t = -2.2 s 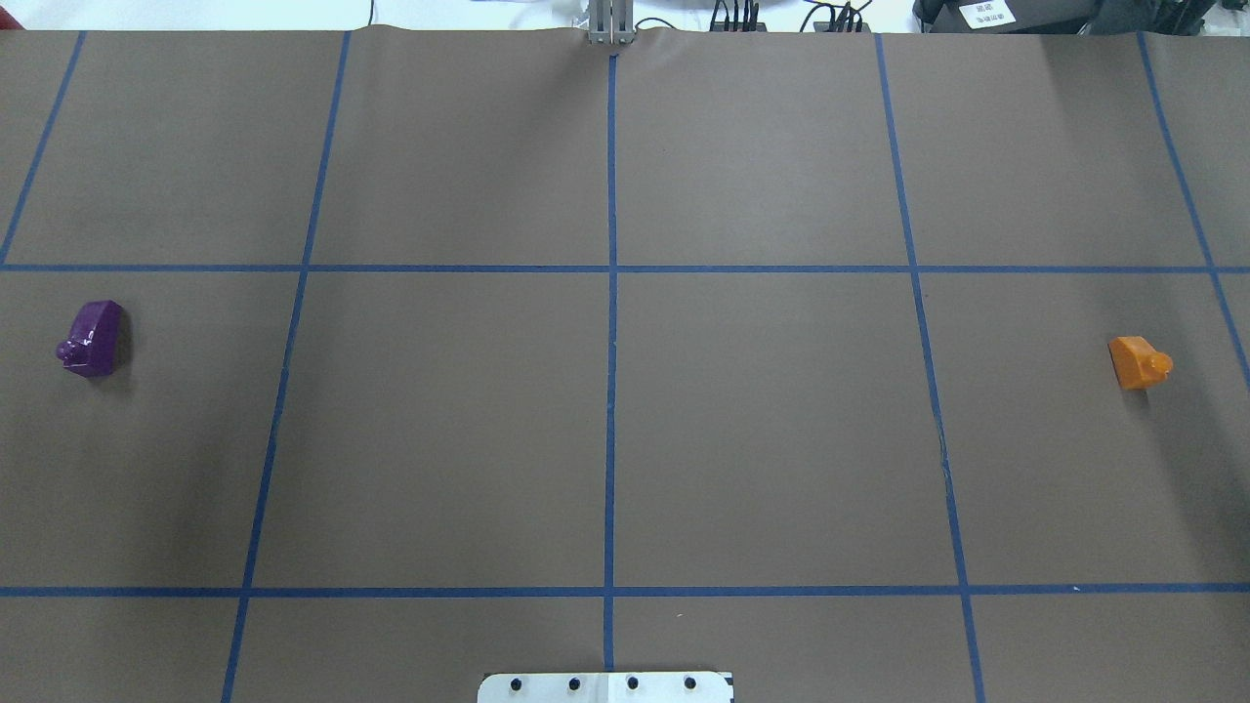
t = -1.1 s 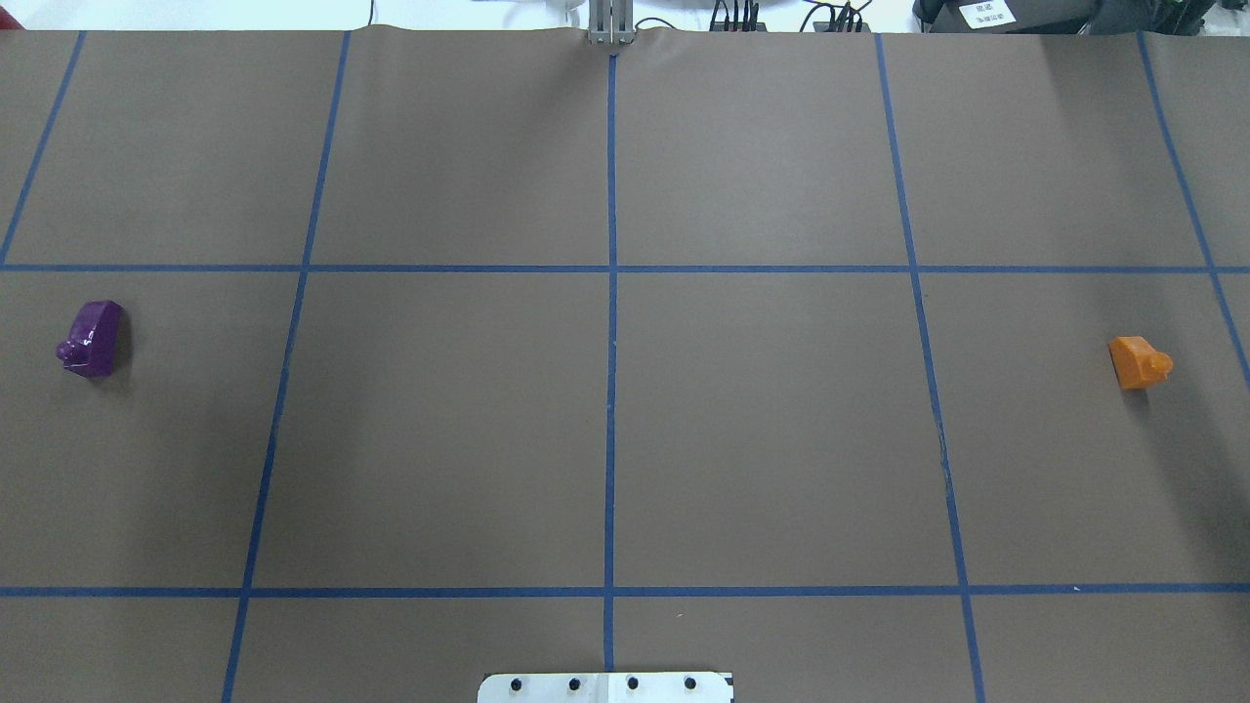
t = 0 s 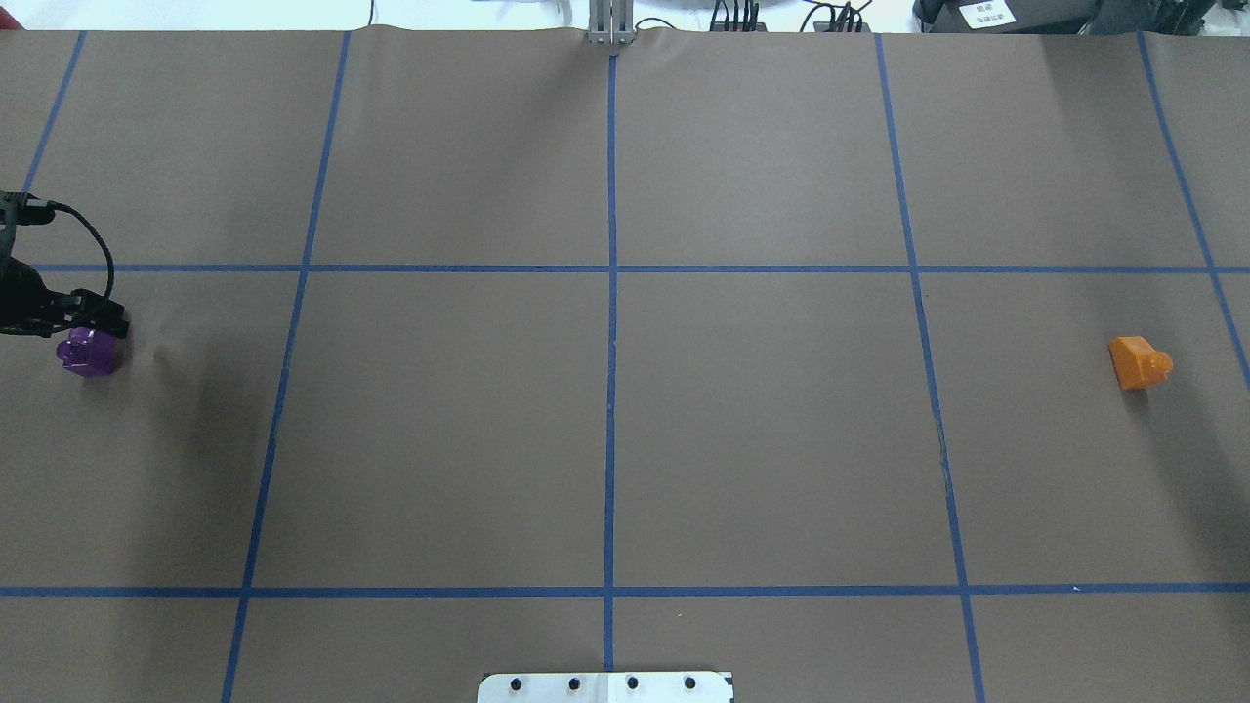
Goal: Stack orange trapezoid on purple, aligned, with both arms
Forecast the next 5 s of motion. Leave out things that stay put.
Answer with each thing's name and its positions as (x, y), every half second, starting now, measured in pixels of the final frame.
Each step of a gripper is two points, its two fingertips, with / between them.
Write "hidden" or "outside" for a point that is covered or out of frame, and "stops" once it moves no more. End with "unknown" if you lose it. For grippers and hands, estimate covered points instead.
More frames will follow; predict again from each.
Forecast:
purple trapezoid block: (92, 338) (88, 340) (157, 292) (236, 238) (424, 281) (565, 314) (600, 326) (610, 334) stops
robot's left gripper: (54, 330)/(124, 331) (72, 345)/(110, 346) (101, 319)/(128, 322) (217, 242)/(245, 248) (422, 281)/(448, 294) (562, 308)/(586, 322) (590, 317)/(613, 331) (598, 326)/(620, 340) (603, 317)/(652, 348) (585, 235)/(649, 268) (547, 176)/(618, 205)
robot's right gripper: outside outside outside outside outside outside outside outside outside outside (1187, 274)/outside

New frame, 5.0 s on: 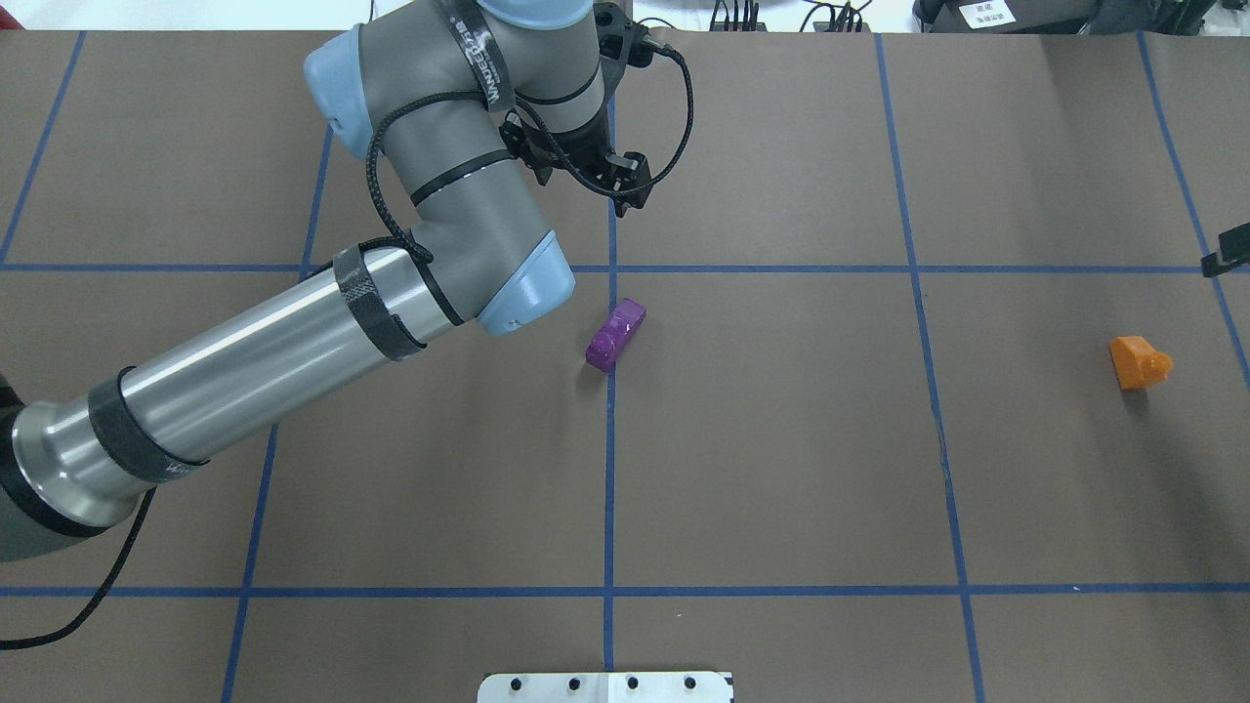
orange trapezoid block: (1139, 361) (1139, 361) (1139, 361) (1139, 361) (1127, 346) (1046, 274) (904, 262) (741, 282) (603, 301) (593, 313) (597, 324)
robot's left gripper: (546, 175)/(617, 204) (542, 170)/(613, 199) (541, 170)/(613, 199) (540, 170)/(612, 199) (537, 170)/(610, 199) (471, 146)/(546, 178) (262, 122)/(331, 163) (86, 132)/(156, 172) (39, 149)/(110, 187) stops
robot's right gripper: (1181, 278)/outside (1143, 330)/(1214, 331) (1115, 353)/(1184, 351) (1106, 359)/(1168, 356) (1109, 353)/(1134, 352) (1033, 271)/(1059, 273) (828, 228)/(856, 238) (664, 264)/(689, 279) (590, 295)/(612, 313) (588, 304)/(609, 321) (590, 313)/(610, 331)

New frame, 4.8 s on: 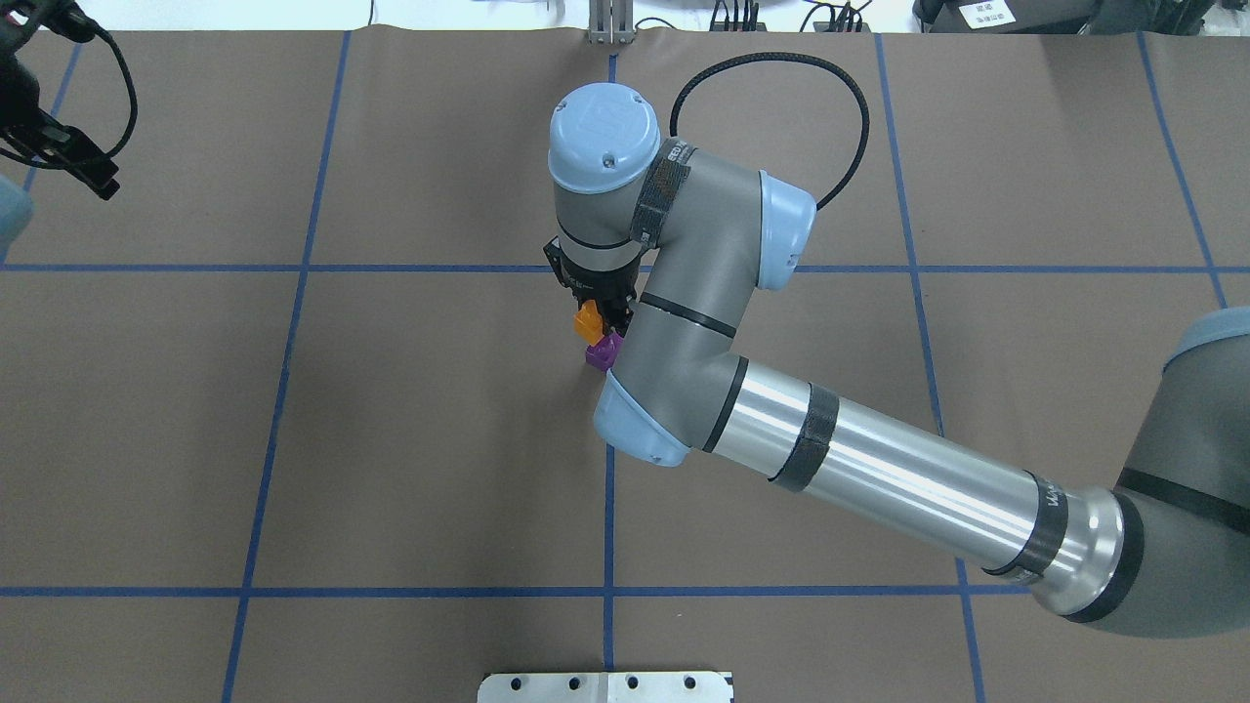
robot's right gripper: (590, 309)/(610, 327) (591, 316)/(611, 334) (594, 322)/(614, 339) (594, 327)/(615, 344) (594, 329)/(614, 346) (595, 331)/(615, 347) (592, 331)/(612, 347) (592, 333)/(612, 349) (589, 331)/(609, 348) (565, 304)/(616, 344) (596, 228)/(662, 278)

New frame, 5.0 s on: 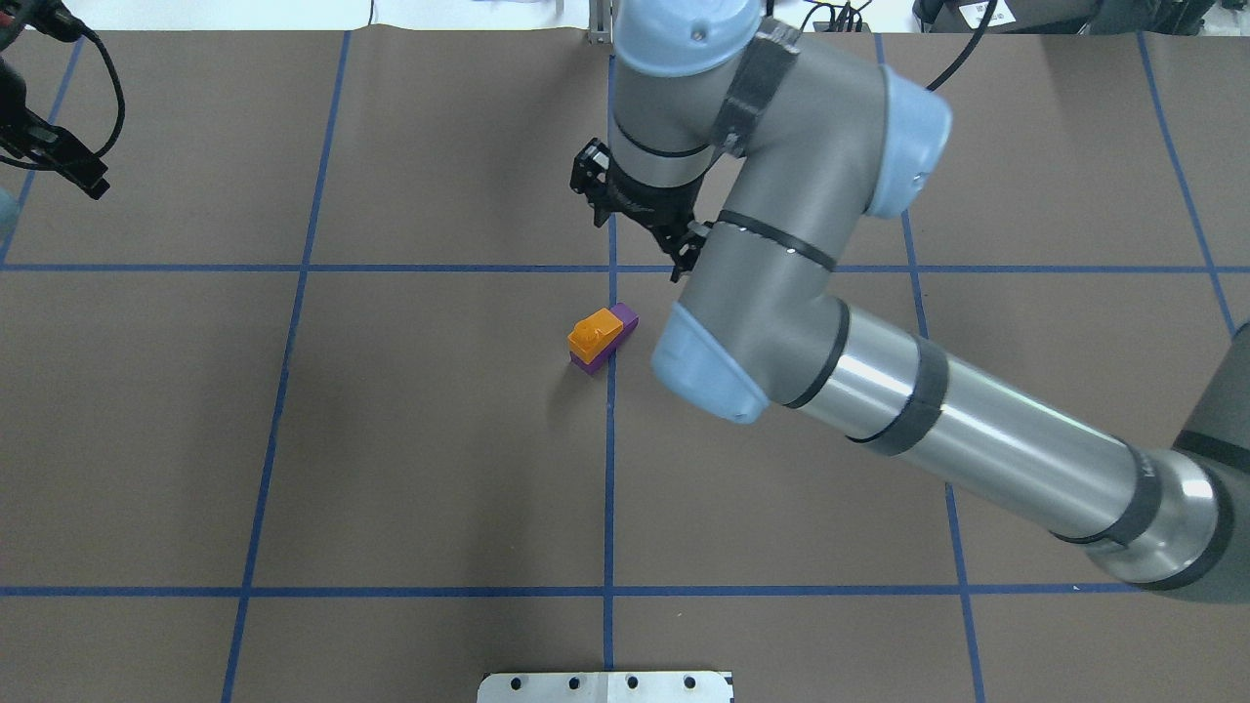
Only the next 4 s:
robot's left gripper: (29, 154)/(99, 192) outside/(19, 183) outside outside outside outside outside stops
robot's right gripper: (606, 224)/(675, 273) (860, 157)/(950, 186) (1188, 192)/outside outside outside stops

